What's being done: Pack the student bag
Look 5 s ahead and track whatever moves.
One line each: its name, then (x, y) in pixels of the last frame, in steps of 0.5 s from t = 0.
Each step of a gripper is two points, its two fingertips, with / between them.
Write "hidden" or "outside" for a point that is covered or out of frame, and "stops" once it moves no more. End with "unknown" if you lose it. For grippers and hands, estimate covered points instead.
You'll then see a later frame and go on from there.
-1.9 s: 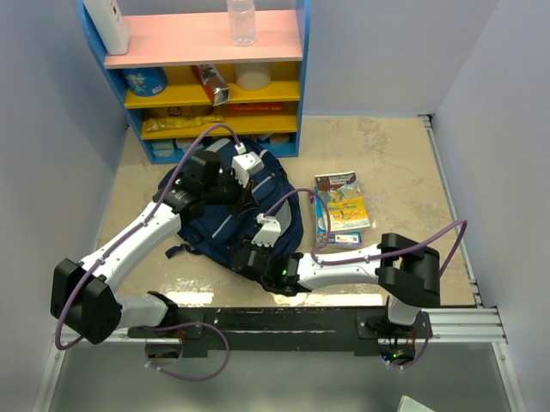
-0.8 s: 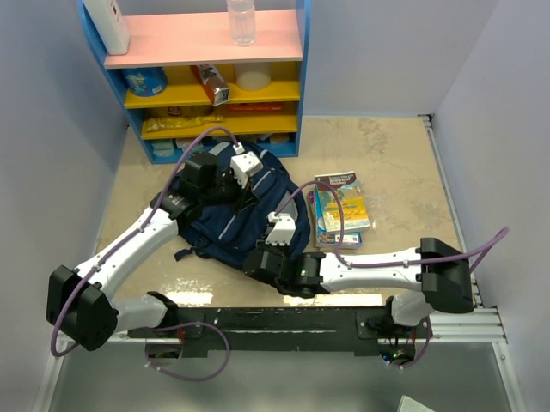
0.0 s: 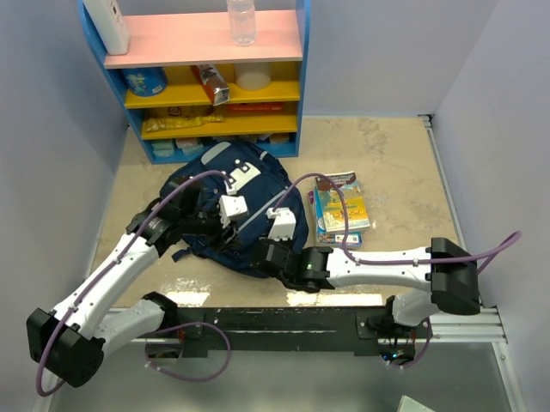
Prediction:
robot's left gripper: (238, 225)/(242, 242) (225, 231)/(229, 247) (225, 231)/(228, 246) (225, 228)/(229, 244) (226, 228)/(229, 243) (226, 231)/(229, 246) (230, 235)/(230, 252) (239, 237)/(238, 255) (242, 246)/(242, 246) (237, 246)/(237, 246) (226, 256)/(226, 256)
robot's right gripper: (262, 252)/(267, 252) (258, 254)/(272, 248) (253, 257)/(265, 249) (255, 259)/(265, 252) (253, 259)/(261, 253) (256, 253)/(257, 253) (254, 246)/(255, 245) (248, 241)/(249, 240) (249, 241)/(250, 240) (260, 232)/(261, 232) (280, 221)/(281, 221)

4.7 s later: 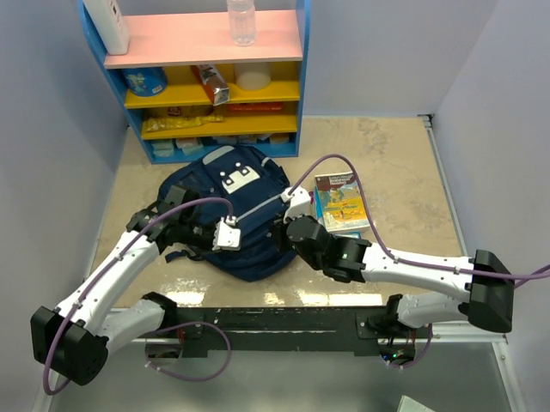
navy blue backpack: (233, 212) (238, 213) (244, 214) (249, 215) (247, 217) (244, 220) (243, 223) (243, 222) (243, 220) (241, 221) (239, 225)
robot's left gripper: (233, 250)/(233, 250) (218, 260)/(218, 260) (219, 256)/(219, 256) (220, 236)/(218, 249) (259, 232)/(254, 265) (265, 231)/(266, 262) (264, 237)/(266, 252) (263, 246)/(263, 246) (263, 242)/(263, 242) (258, 243)/(258, 243) (251, 252)/(251, 252)
robot's right gripper: (272, 226)/(273, 226) (284, 217)/(285, 217) (291, 213)/(292, 213) (303, 225)/(304, 225) (291, 239)/(292, 239) (282, 236)/(283, 236) (277, 241)/(278, 241) (277, 239)/(278, 239) (292, 222)/(293, 222) (295, 205)/(296, 205) (290, 195)/(290, 195)

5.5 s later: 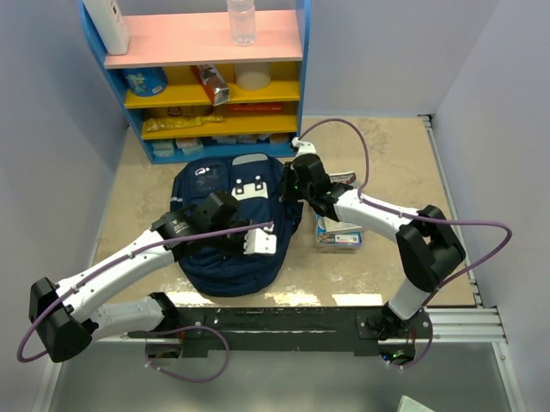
navy blue backpack: (235, 223) (233, 226) (230, 215) stops
robot's left gripper: (250, 248)/(250, 248) (243, 253)/(243, 253) (240, 224)/(240, 224) (237, 217)/(237, 217) stops
robot's right gripper: (280, 186)/(282, 186) (295, 174)/(318, 173) (303, 197)/(320, 194) (286, 223)/(300, 218) (281, 228)/(294, 222) (279, 223)/(283, 221) (287, 221)/(287, 221) (286, 229)/(297, 225) (282, 223)/(290, 220) (281, 220)/(282, 220) (289, 221)/(289, 221)

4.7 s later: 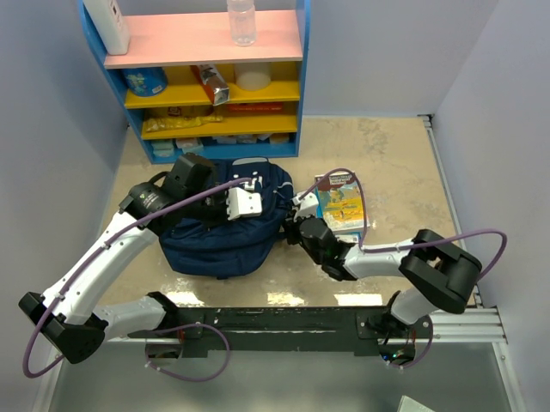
navy blue backpack: (225, 216) (229, 217) (234, 218) (242, 214) (247, 209) (245, 209) (230, 214) (212, 221) (220, 220) (226, 219) (227, 217)
robot's left gripper: (235, 215)/(235, 215) (237, 215)/(237, 215) (246, 222)/(246, 222) (262, 229)/(262, 229) (282, 211)/(282, 211) (266, 213)/(266, 213) (242, 218)/(242, 218) (241, 226)/(241, 226) (259, 227)/(259, 227) (259, 216)/(259, 216) (258, 215)/(258, 215)
robot's right gripper: (283, 219)/(284, 219) (291, 224)/(291, 224) (285, 243)/(285, 242) (279, 266)/(279, 265) (275, 274)/(277, 272) (303, 246)/(322, 239) (283, 235)/(299, 230) (256, 222)/(266, 218) (283, 213)/(298, 207) (275, 245)/(288, 232) (276, 246)/(285, 237)

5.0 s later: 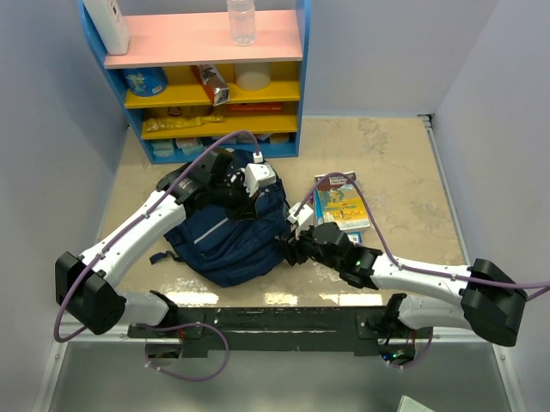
navy blue backpack: (227, 217) (227, 217) (228, 216) (231, 217) (232, 217) (234, 217) (238, 216) (240, 215) (240, 215) stops
robot's left gripper: (258, 215)/(258, 215) (258, 215)/(258, 215) (260, 212)/(260, 212) (270, 216)/(270, 216) (270, 216)/(270, 216) (273, 216)/(273, 216) (278, 210)/(278, 210) (280, 201)/(280, 201) (273, 194)/(273, 194) (267, 191)/(267, 191) (267, 195)/(267, 195)
robot's right gripper: (276, 247)/(285, 238) (277, 244)/(285, 237) (283, 239)/(284, 238) (289, 246)/(289, 246) (281, 258)/(282, 257) (264, 272)/(264, 271) (237, 282)/(237, 281) (221, 282)/(222, 281) (201, 274)/(207, 267) (262, 210)/(290, 206) (321, 223)/(343, 240)

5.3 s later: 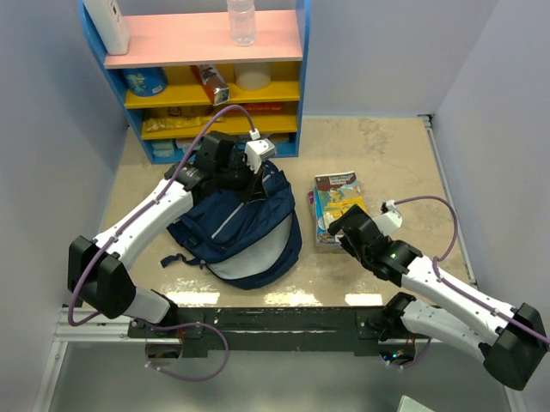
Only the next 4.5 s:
yellow paperback book: (342, 202) (342, 202) (342, 202) (341, 197) (340, 197) (340, 201) (331, 211) (315, 214) (291, 210) (265, 209)
robot's left gripper: (266, 194)/(266, 194) (266, 198)/(266, 198) (265, 200)/(265, 200) (265, 199)/(265, 199) (265, 200)/(265, 200) (265, 200)/(265, 200) (264, 195)/(264, 195) (261, 182)/(261, 182) (260, 177)/(260, 177) (259, 176)/(259, 176)
robot's right gripper: (332, 224)/(353, 244) (344, 221)/(364, 242) (345, 212)/(363, 233) (344, 206)/(358, 229) (346, 208)/(351, 219) (353, 212)/(355, 216) (343, 222)/(346, 225) (336, 218)/(339, 221) (286, 222)/(290, 225) (278, 209)/(281, 212)

